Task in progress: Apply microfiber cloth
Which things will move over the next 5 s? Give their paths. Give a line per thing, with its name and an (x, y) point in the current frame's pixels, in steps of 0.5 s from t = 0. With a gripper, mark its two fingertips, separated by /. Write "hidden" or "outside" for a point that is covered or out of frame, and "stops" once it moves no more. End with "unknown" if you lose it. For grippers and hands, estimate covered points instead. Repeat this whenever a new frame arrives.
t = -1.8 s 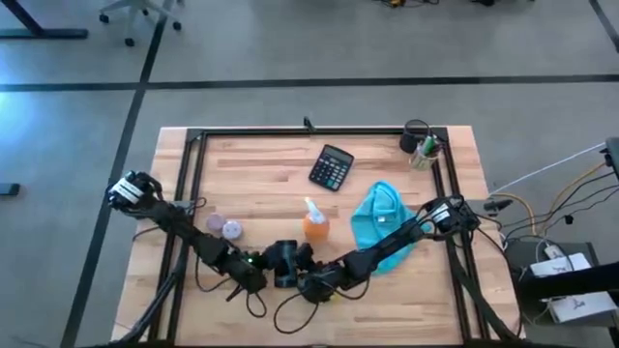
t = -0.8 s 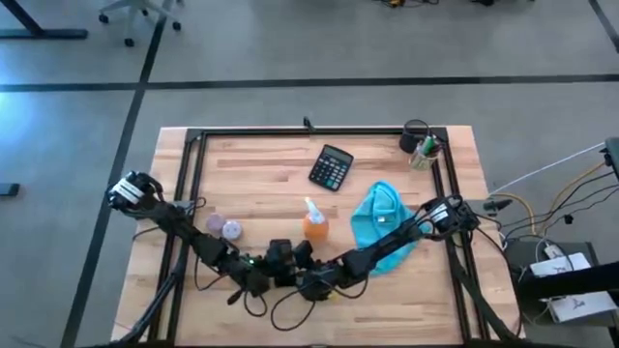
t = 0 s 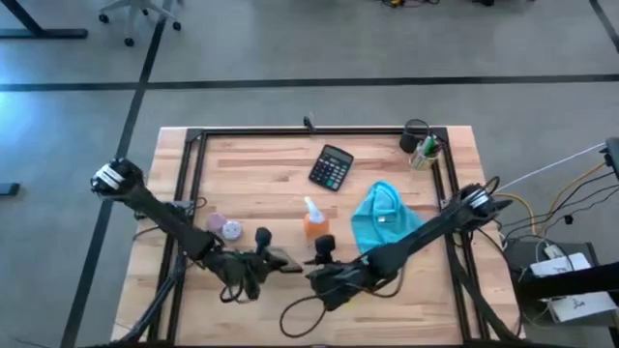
black smartphone: (283, 260) (279, 265) (277, 262) (278, 260) (278, 258) (278, 258) (278, 256) (277, 253) (277, 239) (275, 225) (273, 213)
left gripper: (288, 261)/(286, 264) (287, 263)/(286, 266) (281, 260)/(281, 264) (282, 258)/(281, 262) (282, 256)/(280, 261) (277, 255)/(275, 264) (279, 244)/(276, 260) (280, 248)/(278, 256) (276, 232)/(275, 237) (273, 216)/(273, 220) (271, 204)/(271, 208)
right gripper: (303, 263)/(306, 276) (289, 258)/(289, 274) (283, 259)/(283, 266) (280, 255)/(280, 263) (279, 255)/(279, 261) (278, 256)/(278, 261) (278, 254)/(278, 259) (278, 252)/(278, 257) (309, 226)/(308, 240) (322, 214)/(321, 232) (318, 215)/(318, 231)

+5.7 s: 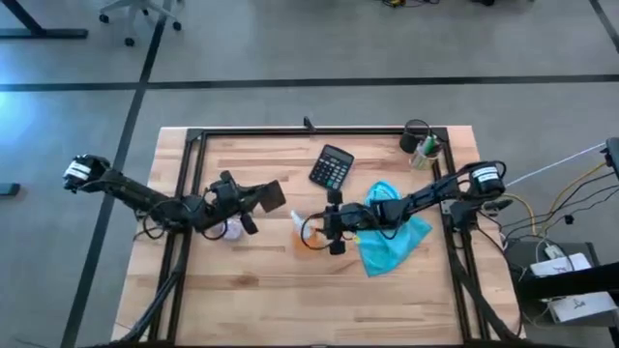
black smartphone: (270, 196) (274, 197) (281, 195) (281, 194) (276, 193) (273, 195) (283, 203) (288, 202) (284, 190) stops
orange spray bottle: (305, 236) (293, 251) (293, 252) (291, 253) (288, 254) (287, 252) stops
left gripper: (268, 187)/(269, 190) (274, 189)/(275, 192) (286, 185)/(286, 189) (286, 184)/(286, 188) (282, 183)/(282, 186) (280, 186)/(280, 190) (290, 196)/(289, 200) (293, 194)/(292, 198) (288, 178)/(288, 182) (285, 171)/(285, 175) (287, 171)/(287, 175)
right gripper: (311, 216)/(314, 230) (309, 236)/(309, 248) (313, 217)/(313, 241) (297, 220)/(302, 249) (282, 224)/(289, 255) (283, 223)/(286, 256) (289, 222)/(285, 255) (289, 221)/(282, 254) (289, 223)/(283, 254) (287, 219)/(283, 252) (284, 219)/(283, 251)

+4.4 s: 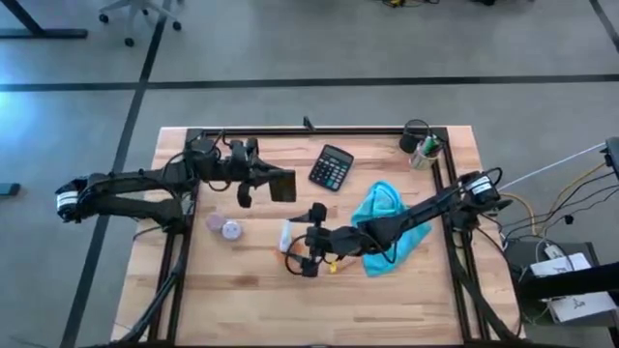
black smartphone: (282, 186) (282, 185) (287, 188) (291, 190) (291, 189) (283, 177) (277, 168) (280, 182) (282, 189) stops
left gripper: (285, 171)/(285, 175) (286, 170)/(286, 174) (291, 174)/(290, 177) (295, 177)/(294, 181) (295, 177)/(294, 181) (278, 174)/(278, 178) (281, 184)/(280, 188) (286, 202)/(285, 206) (289, 210)/(288, 214) stops

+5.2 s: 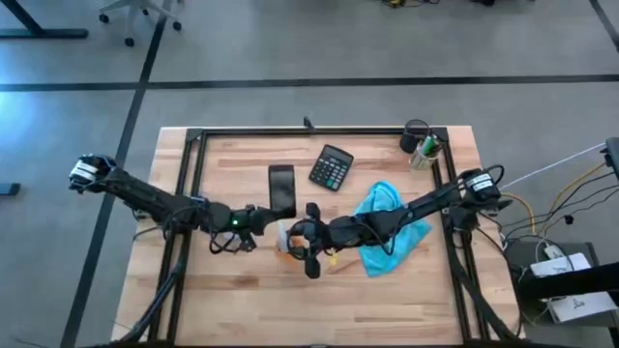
black smartphone: (282, 191) (270, 194) (258, 197) (254, 213) (262, 227) (274, 242) (292, 249) (304, 241) (304, 236) (306, 233) (312, 236)
orange spray bottle: (288, 246) (288, 232) (288, 219) (295, 189) (298, 182) stops
turquoise microfiber cloth: (388, 229) (388, 229) (388, 229) (388, 229) (388, 229) (388, 229) (388, 229) (381, 231) (346, 241) (331, 246) (329, 247)
left gripper: (289, 211)/(288, 215) (278, 209)/(278, 214) (267, 208)/(267, 213) (261, 217)/(261, 222) (269, 231)/(268, 235) (280, 245)/(279, 249) (298, 248)/(297, 252) (309, 232)/(308, 236) (309, 227)/(309, 231) (310, 226)/(309, 230) (317, 230)/(316, 234)
right gripper: (286, 232)/(287, 250) (288, 213)/(285, 236) (290, 193)/(283, 222) (299, 172)/(291, 188) (309, 154)/(297, 178) (324, 154)/(313, 184) (358, 213)/(358, 227) (359, 223)/(361, 229) (327, 233)/(328, 237) (314, 245)/(315, 248) (323, 244)/(324, 248)

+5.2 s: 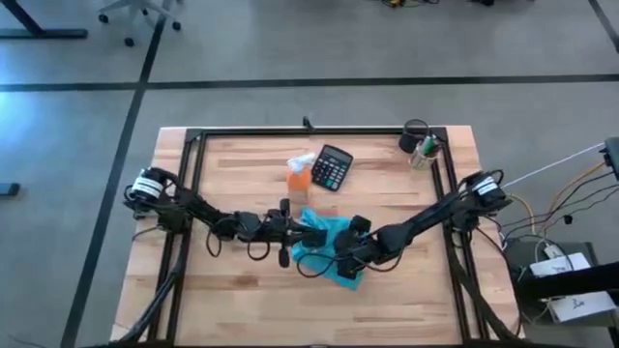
black smartphone: (314, 238) (292, 221) (275, 212) (272, 219) (281, 228) (305, 236) (313, 236) (304, 229) (303, 234) stops
turquoise microfiber cloth: (328, 247) (300, 247) (280, 247) (277, 249) (293, 248) (305, 246) stops
left gripper: (320, 231)/(319, 235) (298, 214)/(297, 218) (281, 206)/(281, 209) (279, 214)/(278, 218) (288, 224)/(287, 228) (312, 234)/(311, 237) (320, 235)/(320, 239) (313, 230)/(314, 235) (309, 236)/(314, 248) (296, 231)/(300, 249) (289, 219)/(289, 235)
right gripper: (326, 244)/(327, 247) (289, 235)/(290, 238) (265, 229)/(266, 233) (265, 234)/(266, 238) (290, 240)/(291, 244) (323, 237)/(323, 243) (332, 233)/(330, 245) (325, 231)/(323, 253) stops

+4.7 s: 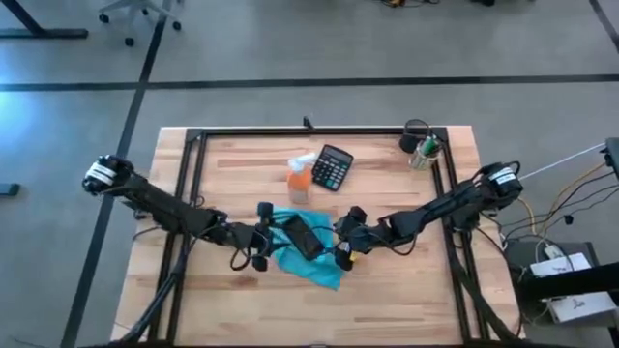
left gripper: (288, 225)/(290, 245) (288, 220)/(288, 232) (286, 222)/(286, 226) (285, 221)/(285, 224) (280, 226)/(280, 229) (276, 235)/(276, 238) (275, 238)/(275, 241) (281, 243)/(281, 246) (287, 243)/(287, 246) (292, 241)/(292, 243) (298, 243)/(298, 246)
right gripper: (327, 230)/(324, 251) (325, 231)/(324, 247) (323, 235)/(324, 243) (325, 241)/(326, 244) (333, 237)/(334, 240) (340, 223)/(340, 226) (335, 229)/(335, 232) (321, 227)/(322, 230) (314, 230)/(315, 234) (316, 236)/(317, 240) (318, 235)/(319, 239)

